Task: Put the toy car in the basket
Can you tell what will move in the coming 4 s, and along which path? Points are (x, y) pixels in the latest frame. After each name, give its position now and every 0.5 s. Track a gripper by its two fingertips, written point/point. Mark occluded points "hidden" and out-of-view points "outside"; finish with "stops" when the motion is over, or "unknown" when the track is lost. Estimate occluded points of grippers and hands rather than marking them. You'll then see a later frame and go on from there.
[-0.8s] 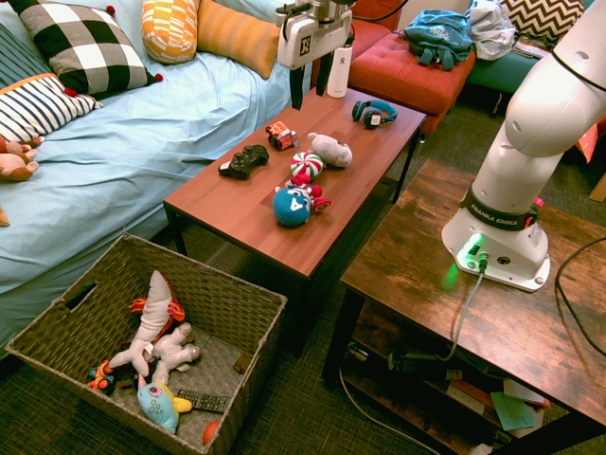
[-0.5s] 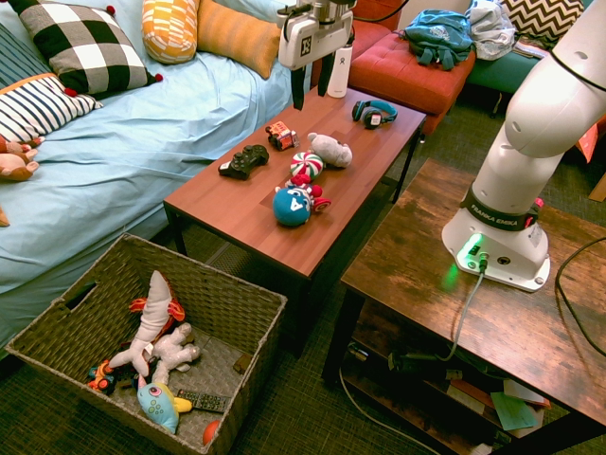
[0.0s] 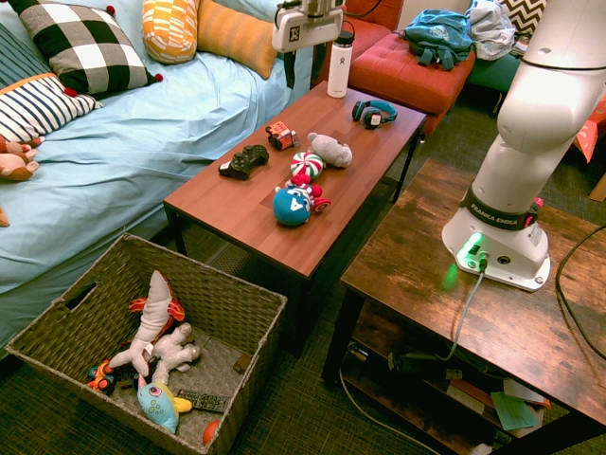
orange toy car: (281, 136) (281, 136) (281, 136) (280, 135) (260, 124) (240, 113) (225, 189) (211, 270) (199, 340)
robot gripper: (291, 89)/(314, 82) (280, 113)/(304, 105) (271, 135)/(294, 126) (269, 141)/(288, 132) (249, 130)/(266, 121) (230, 119)/(243, 111) (204, 159)/(220, 144) (177, 203)/(198, 181) (154, 241)/(178, 213)

